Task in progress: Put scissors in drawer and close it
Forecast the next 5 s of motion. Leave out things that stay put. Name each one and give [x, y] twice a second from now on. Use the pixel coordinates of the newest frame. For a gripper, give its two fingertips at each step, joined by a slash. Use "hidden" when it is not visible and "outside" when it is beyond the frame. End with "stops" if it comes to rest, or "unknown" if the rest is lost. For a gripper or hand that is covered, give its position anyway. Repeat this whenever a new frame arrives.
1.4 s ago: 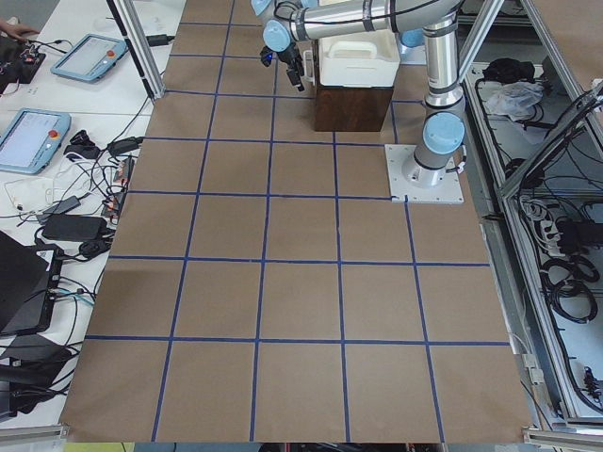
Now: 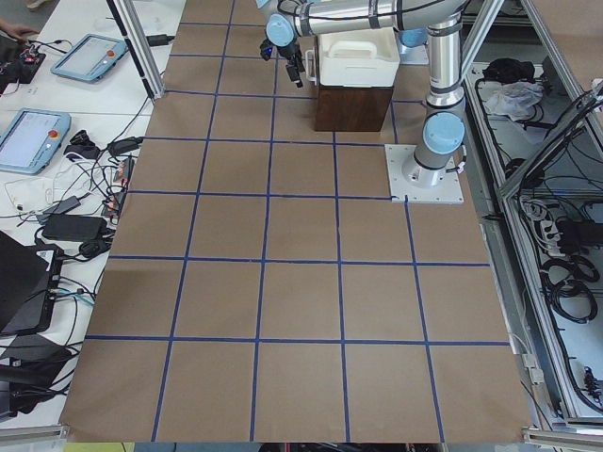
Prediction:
robot's left gripper: [301, 87]/[303, 73] [279, 79]/[282, 64] [270, 74]/[269, 56] [274, 63]/[271, 43] [282, 62]/[280, 43] [290, 62]/[291, 44] stops

